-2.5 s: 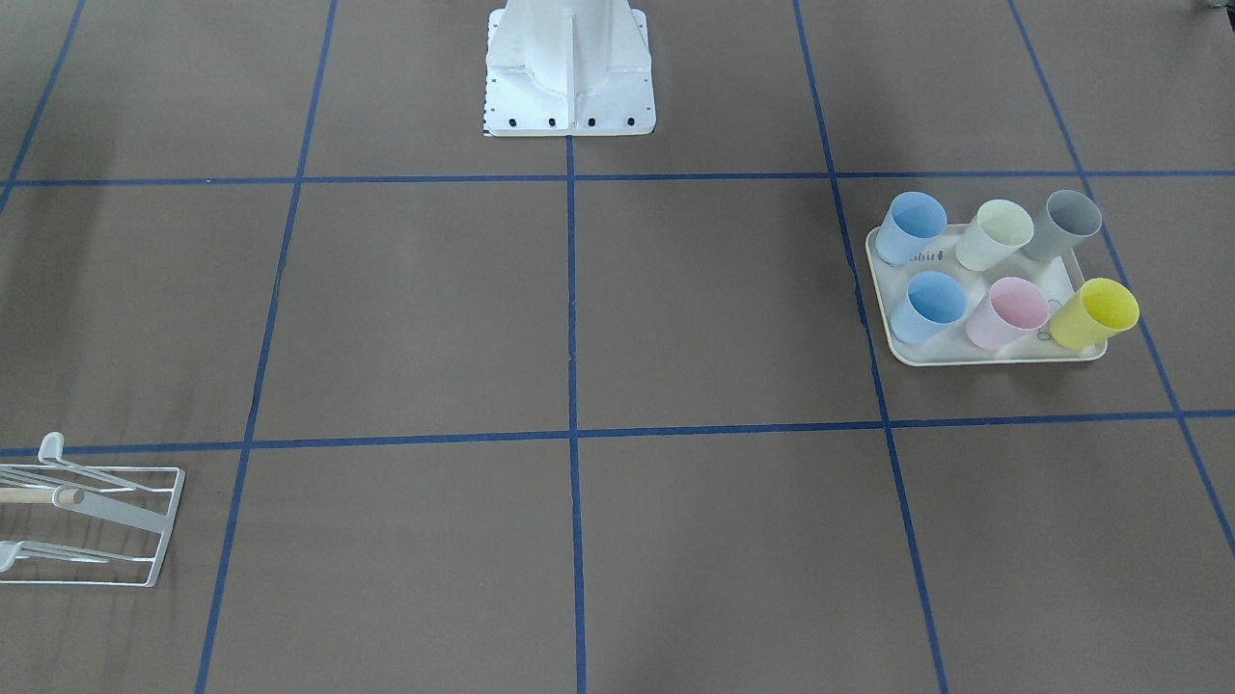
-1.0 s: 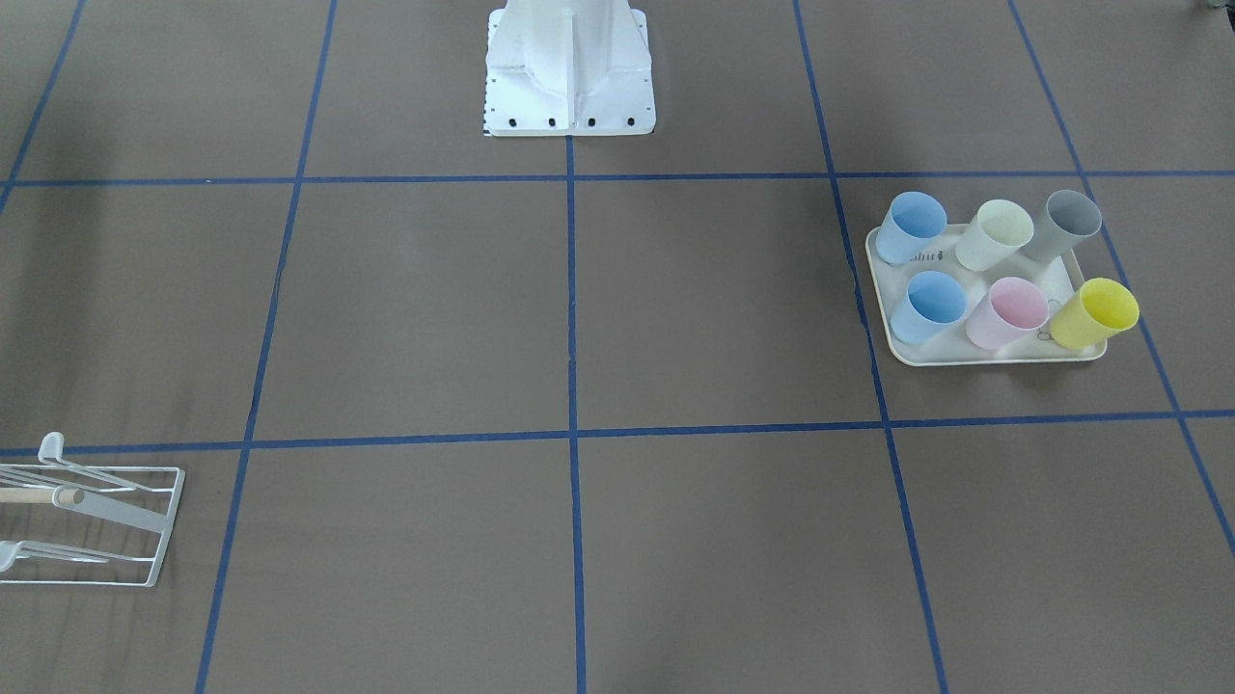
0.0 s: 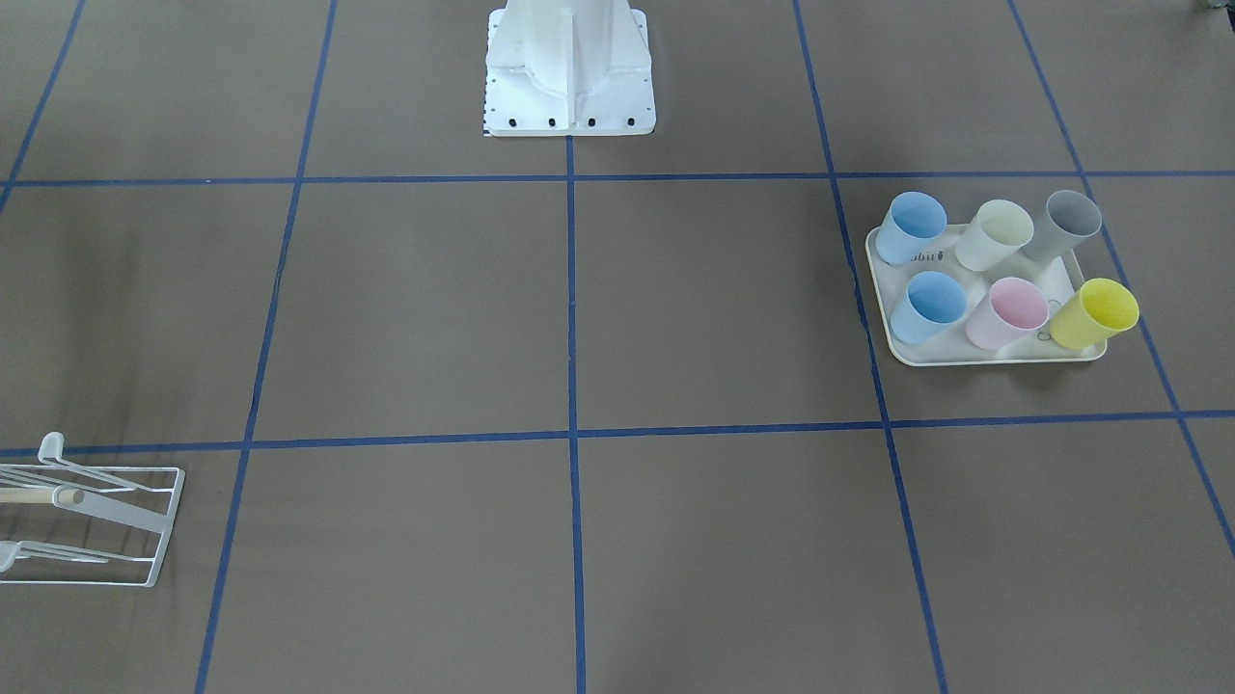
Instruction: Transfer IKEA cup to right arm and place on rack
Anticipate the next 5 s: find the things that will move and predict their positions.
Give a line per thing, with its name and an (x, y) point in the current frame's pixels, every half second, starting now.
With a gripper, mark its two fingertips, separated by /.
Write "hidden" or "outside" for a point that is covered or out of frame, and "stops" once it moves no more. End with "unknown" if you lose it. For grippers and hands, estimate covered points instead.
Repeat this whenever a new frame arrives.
yellow cup: (1094, 314) (1094, 314) (1094, 314) (1094, 314) (1094, 314) (1094, 314) (1093, 314) (1092, 314) (1127, 304) (1162, 295) (1147, 267)
robot's left gripper: outside outside outside/(1231, 255) (1228, 260)/(1157, 242) (1202, 273)/(1135, 261) (1199, 309)/(1136, 301) (1166, 317)/(1109, 308) (1130, 318)/(1106, 314) (1129, 315)/(1127, 315) (1215, 309)/(1213, 308) (1219, 277)/(1218, 276)
robot's right gripper: outside (274, 291)/(209, 356) (438, 299)/(390, 365) (555, 296)/(508, 359) (609, 290)/(573, 355) (623, 275)/(588, 342) (619, 277)/(584, 344) (617, 277)/(582, 344) (621, 269)/(585, 340) (639, 250)/(604, 322) (636, 235)/(610, 306)

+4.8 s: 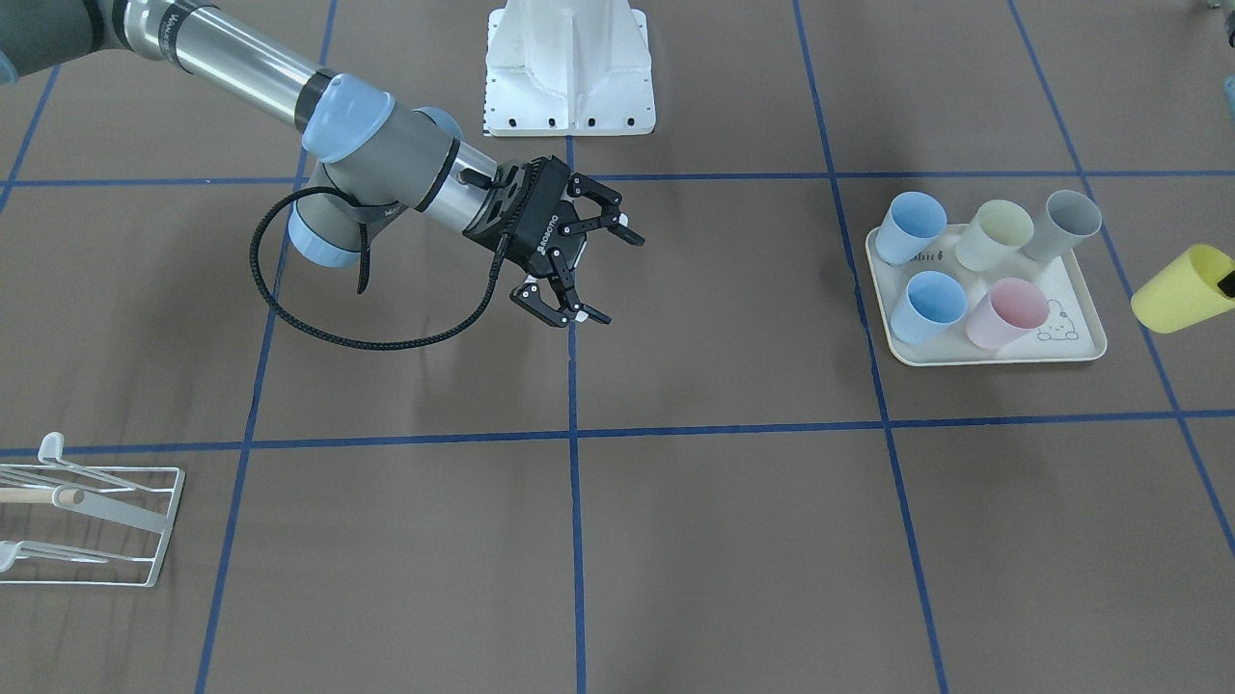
yellow cup: (1183, 289) (1098, 236) (947, 209) (824, 195) (764, 195) (704, 195) (673, 195) (671, 195) (669, 195) (667, 197) (591, 233)
robot's left gripper: (1229, 293)/(1227, 292) (1149, 244)/(1148, 243) (947, 208)/(947, 207) (768, 193)/(767, 193) (708, 190)/(707, 189) (707, 202)/(706, 201) (703, 205)/(702, 205) (702, 205)/(701, 204) (705, 204)/(696, 199) (743, 208)/(708, 186) (831, 238)/(789, 210)
robot's right gripper: (637, 246)/(606, 317) (636, 222)/(615, 292) (646, 206)/(625, 274) (658, 203)/(637, 268) (663, 194)/(645, 258) (665, 190)/(647, 253) (667, 187)/(650, 250) (671, 198)/(658, 243) (672, 193)/(660, 238) (668, 196)/(656, 242) (657, 214)/(640, 259)

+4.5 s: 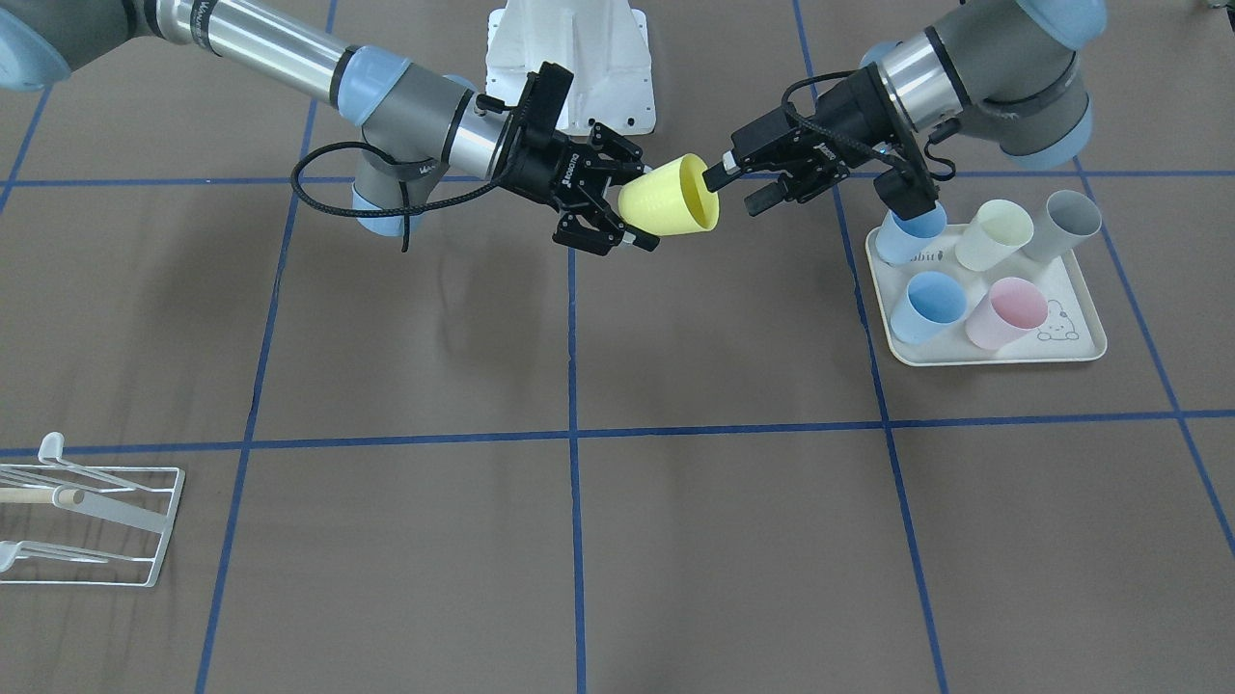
yellow cup: (668, 197) (592, 233) (516, 268) (448, 301) hidden hidden hidden hidden hidden hidden hidden
robot's left gripper: (742, 208)/(707, 186) (830, 238)/(789, 209) (977, 277)/(925, 248) (1199, 297)/(1122, 272) outside/(1225, 258) stops
robot's right gripper: (668, 196)/(656, 241) (657, 214)/(640, 259) (596, 238)/(573, 278) (406, 300)/(382, 338) (116, 386)/(107, 433) outside outside outside outside outside outside

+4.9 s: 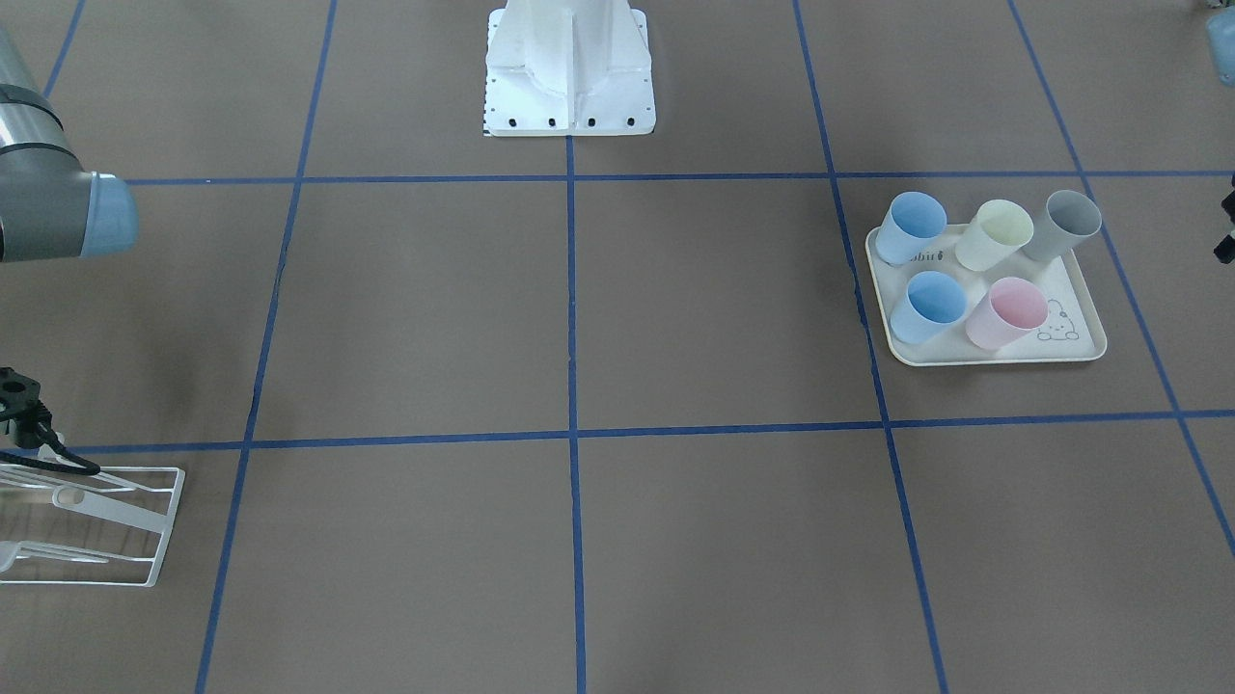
robot's left gripper: outside/(1224, 259) outside/(1224, 259) outside/(1224, 258) outside/(1226, 259) outside/(1233, 268) outside/(1160, 295) (1109, 308)/(1047, 302) (1063, 308)/(1013, 303) (1042, 310)/(1039, 310) (1091, 304)/(1090, 304) (1100, 286)/(1099, 286)
robot's right gripper: outside outside outside outside (117, 438)/(79, 509) (326, 333)/(272, 397) (411, 290)/(362, 350) (421, 285)/(374, 344) (422, 284)/(375, 343) (433, 280)/(388, 338) (477, 283)/(444, 342)

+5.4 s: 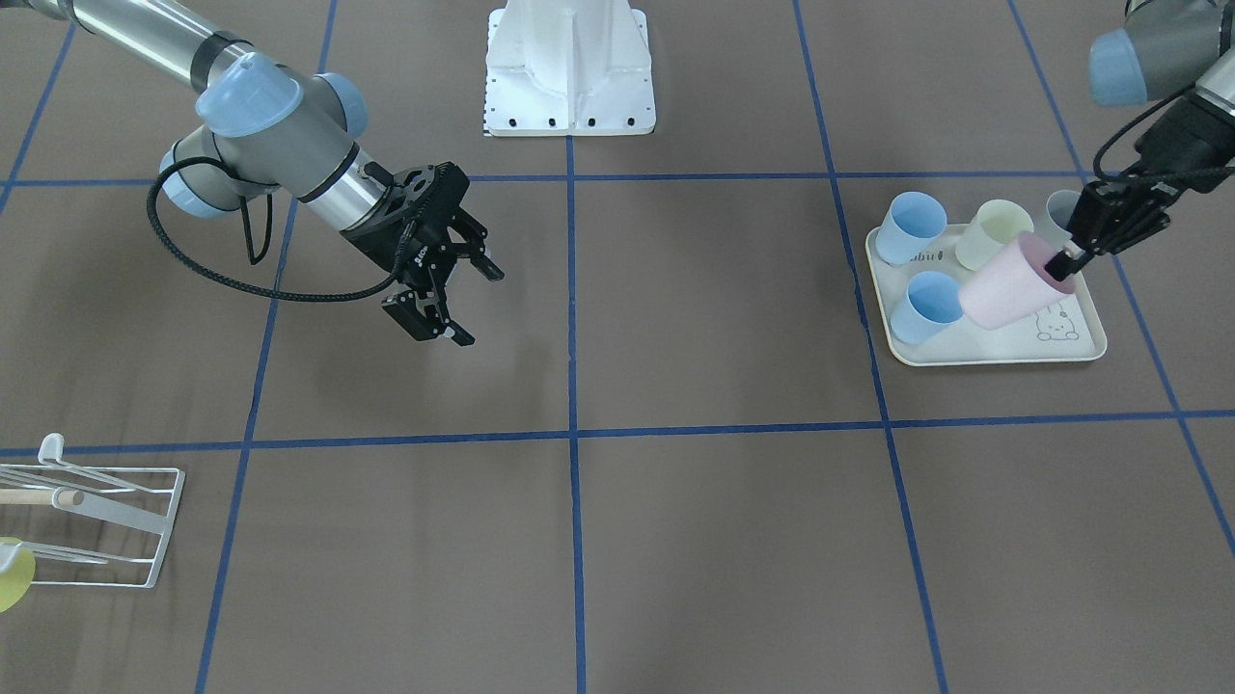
pink cup: (1015, 281) (810, 230) (679, 199) (608, 186) (593, 190) (591, 199) (592, 200) (585, 209) (562, 236) (538, 262) (466, 304)
robot's left gripper: (1024, 269)/(1023, 269) (825, 225)/(824, 225) (681, 186)/(680, 186) (631, 192)/(630, 191) (631, 207)/(630, 207) (628, 207)/(627, 206) (629, 207)/(628, 207) (630, 205)/(625, 203) (673, 216)/(635, 199) (779, 250)/(735, 234) (915, 241)/(853, 227)
robot's right gripper: (502, 276)/(476, 335) (536, 238)/(511, 299) (553, 219)/(529, 280) (576, 199)/(554, 262) (580, 192)/(560, 255) (582, 192)/(563, 252) (588, 195)/(573, 245) (592, 194)/(578, 240) (587, 200)/(573, 246) (551, 249)/(531, 294) (480, 284)/(460, 328)

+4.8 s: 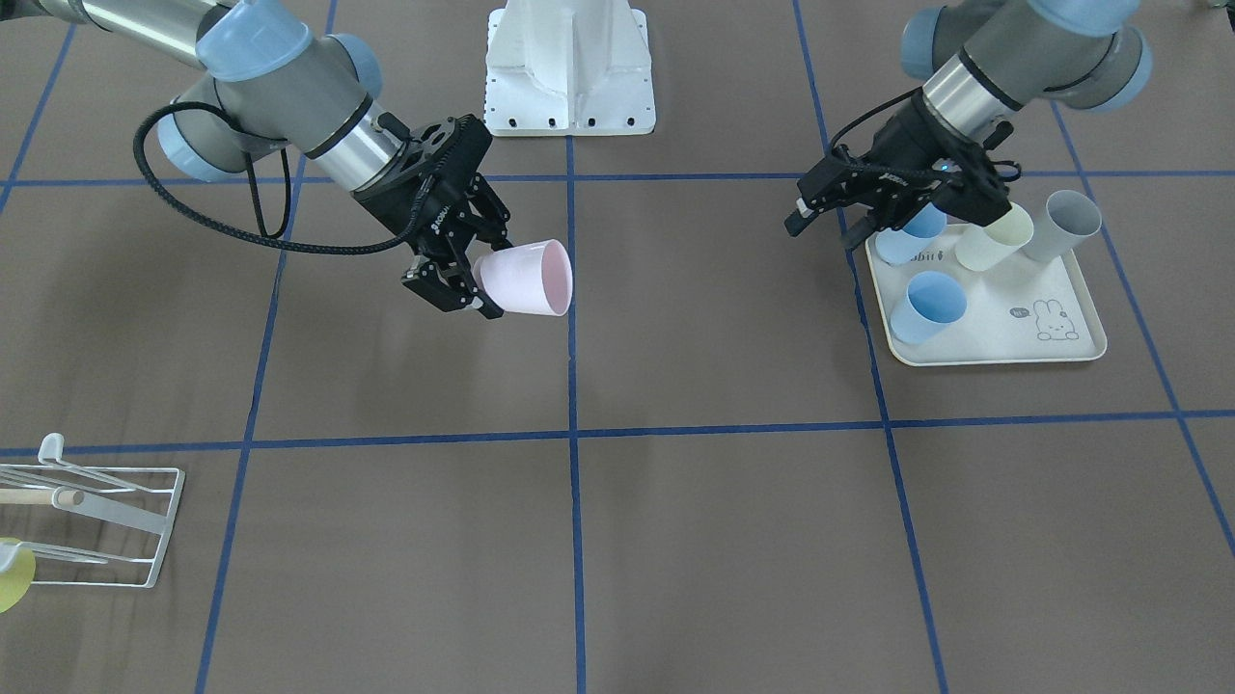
pink cup: (525, 278) (387, 339) (254, 398) (131, 453) (8, 507) (0, 533) (0, 556) (7, 560) (21, 555) (39, 554) (54, 553)
robot's left gripper: (850, 245)/(797, 230) (1034, 246)/(961, 232) (1165, 239)/(1081, 224) outside/(1148, 215) stops
robot's right gripper: (515, 269)/(495, 314) (417, 316)/(398, 360) (209, 394)/(194, 443) outside outside outside outside outside outside outside outside/(2, 591)

